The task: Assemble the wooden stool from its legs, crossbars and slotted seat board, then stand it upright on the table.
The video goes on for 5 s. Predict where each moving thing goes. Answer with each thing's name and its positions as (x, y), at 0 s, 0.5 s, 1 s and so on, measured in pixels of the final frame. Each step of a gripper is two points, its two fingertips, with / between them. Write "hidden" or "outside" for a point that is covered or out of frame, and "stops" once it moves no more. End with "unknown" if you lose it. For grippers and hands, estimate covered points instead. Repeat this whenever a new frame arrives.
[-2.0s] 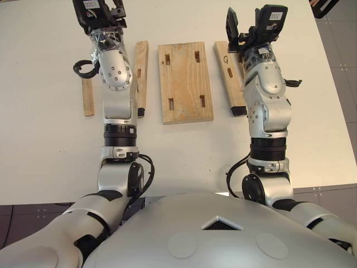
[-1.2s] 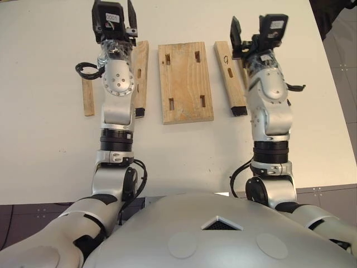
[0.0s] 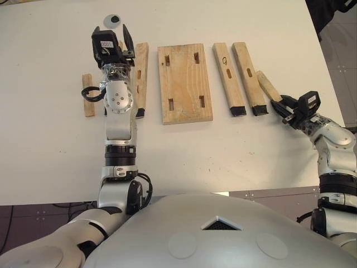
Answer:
wooden leg with black tip: (114, 77) hidden hidden hidden hidden (114, 77) (114, 77) (113, 78) (110, 79) (106, 81) (102, 82)
short wooden crossbar with black tip: (271, 90) (244, 11) (198, 6) (178, 18) (172, 18) (120, 29) (91, 41) (88, 49) (89, 55) (86, 58) (83, 62)
left gripper: (98, 26)/(124, 24) (133, 0)/(161, 0) (153, 0)/(176, 0) (153, 0)/(171, 0) (155, 0)/(162, 0) (107, 10)/(113, 6) (80, 22)/(84, 17) (78, 33)/(82, 28) (83, 44)/(89, 41) (86, 60)/(99, 59) (89, 76)/(109, 76)
right gripper: (271, 100)/(281, 95) (238, 17)/(252, 8) (193, 12)/(206, 2) (177, 31)/(188, 20) (173, 32)/(185, 21) (191, 44)/(210, 29) (205, 48)/(226, 32) (209, 50)/(230, 35) (217, 51)/(238, 36) (236, 47)/(260, 35) (256, 44)/(281, 34)

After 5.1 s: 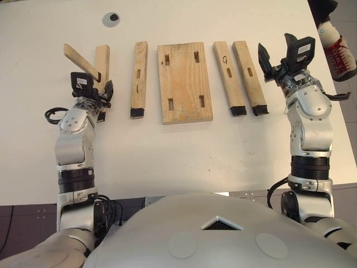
wooden leg with black tip: (101, 83) (102, 74) (128, 54) (172, 27) (182, 22) (187, 21) (213, 29) (227, 46) (231, 57) (232, 65) (222, 71)
short wooden crossbar with black tip: (82, 63) (83, 55) (112, 31) (160, 1) (168, 1) (169, 1) (180, 13) (185, 39) (190, 58) (191, 70) (181, 82)
left gripper: (89, 79)/(110, 80) (91, 80)/(110, 82) (120, 61)/(134, 61) (166, 31)/(173, 30) (172, 34)/(181, 34) (165, 35)/(174, 33) (136, 33)/(144, 29) (119, 31)/(125, 26) (116, 32)/(121, 27) (113, 34)/(119, 29) (111, 22)/(117, 18)
right gripper: (259, 43)/(286, 33) (259, 44)/(285, 35) (240, 27)/(259, 21) (201, 1)/(209, 0) (183, 2)/(189, 0) (185, 3)/(189, 0) (204, 25)/(211, 17) (211, 57)/(220, 42) (214, 75)/(222, 55) (216, 86)/(224, 63) (209, 96)/(217, 70)

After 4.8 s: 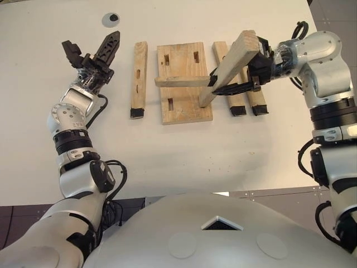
slotted wooden seat board: (184, 83) (175, 83) (175, 83) (175, 83) (176, 84) (175, 84) (175, 85) stops
wooden leg with black tip: (226, 71) (215, 71) (215, 71) (216, 71) (216, 71) (216, 73) (213, 77) (211, 80) stops
wooden leg marked 9: (230, 79) (230, 79) (230, 79) hidden hidden hidden hidden (201, 2) (128, 17) (113, 48) (112, 60)
short wooden crossbar with black tip: (186, 82) (173, 83) (173, 83) (174, 83) (174, 83) (174, 84) (171, 87) (169, 89) stops
left gripper: (113, 36)/(119, 31) (109, 0)/(115, 0) (109, 0)/(117, 0) outside outside outside outside outside (116, 8)/(123, 10) (132, 44)/(135, 53) (134, 57)/(137, 71)
right gripper: (212, 93)/(218, 69) (205, 100)/(215, 71) (234, 71)/(253, 53) (232, 44)/(247, 33) (230, 16)/(241, 12) (224, 3)/(234, 1) (213, 9)/(225, 3) (215, 10)/(228, 3) (268, 0)/(278, 1) (270, 3)/(278, 5) (269, 8)/(277, 11)

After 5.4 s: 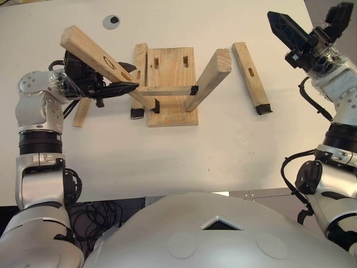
slotted wooden seat board: (172, 87) (176, 87) (180, 86) (179, 87) (179, 88) (188, 84) (194, 80) (197, 80) (195, 100) (189, 117) (195, 123)
wooden leg with black tip: (208, 81) (214, 80) (220, 80) (220, 81) (219, 82) (231, 80) (240, 73) (248, 67) (245, 52) (225, 44) (181, 52)
wooden leg marked with a line: (139, 79) (139, 79) (139, 79) (139, 79) (141, 79) (145, 78) (144, 79) (143, 79) (122, 86) (109, 90) (109, 90)
wooden leg marked 9: (112, 70) (117, 72) (122, 75) (127, 77) (135, 79) (149, 78) (159, 72) (170, 74) (222, 97) (254, 104) (242, 69)
short wooden crossbar with black tip: (166, 90) (172, 90) (177, 89) (177, 90) (177, 91) (190, 89) (199, 83) (207, 81) (227, 84) (230, 85) (210, 73)
left gripper: (136, 68)/(139, 85) (141, 69)/(145, 87) (147, 71)/(151, 90) (152, 76)/(155, 95) (160, 81)/(161, 100) (172, 79)/(173, 98) (168, 74)/(172, 97) (166, 60)/(175, 82) (168, 46)/(183, 64) (162, 64)/(176, 82) (152, 67)/(165, 86)
right gripper: (268, 12)/(276, 15) (269, 12)/(277, 14) (271, 11)/(279, 14) (273, 17)/(281, 20) (275, 28)/(283, 31) (276, 34)/(284, 36) (276, 37)/(284, 40) (251, 62)/(266, 55) (246, 75)/(265, 59) (236, 108)/(253, 90) (227, 106)/(244, 92)

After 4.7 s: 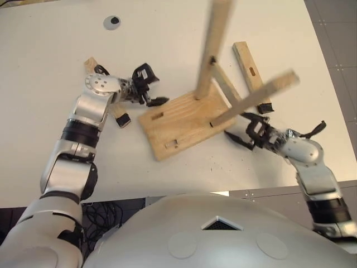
slotted wooden seat board: (187, 120) (200, 125) stops
wooden leg with black tip: (214, 45) (160, 58) stops
wooden leg marked 9: (254, 99) (235, 49) stops
short wooden crossbar with black tip: (226, 84) (199, 66) stops
plain short wooden crossbar: hidden hidden (86, 104) (82, 101) (76, 97) hidden hidden hidden (292, 34) (279, 51) (274, 53)
left gripper: (159, 79)/(170, 99) (147, 58)/(162, 78) (74, 89)/(94, 94) (73, 103)/(87, 106) (71, 99)/(81, 100) outside outside outside outside outside outside
right gripper: (224, 131)/(240, 113) (229, 89)/(247, 77) (243, 89)/(263, 78) (249, 86)/(270, 76) (254, 81)/(276, 71) outside outside outside (307, 11)/(314, 14) (289, 31)/(296, 35) (279, 36)/(288, 39)

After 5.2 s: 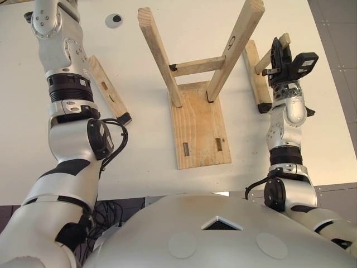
wooden leg with black tip: (257, 76) (254, 77) (286, 32) (306, 6) hidden hidden hidden (168, 81) (175, 109) (178, 118) (182, 128)
plain short wooden crossbar: (272, 54) (270, 55) hidden hidden hidden hidden hidden (215, 86) (218, 114) (220, 124) (221, 133)
left gripper: outside outside outside outside outside outside outside (178, 86)/(188, 103) (186, 112)/(193, 129) (189, 119)/(194, 138) (191, 126)/(195, 146)
right gripper: (276, 37)/(286, 41) (247, 85)/(263, 79) (278, 32)/(296, 30) (297, 0)/(315, 0) outside outside outside outside outside outside outside

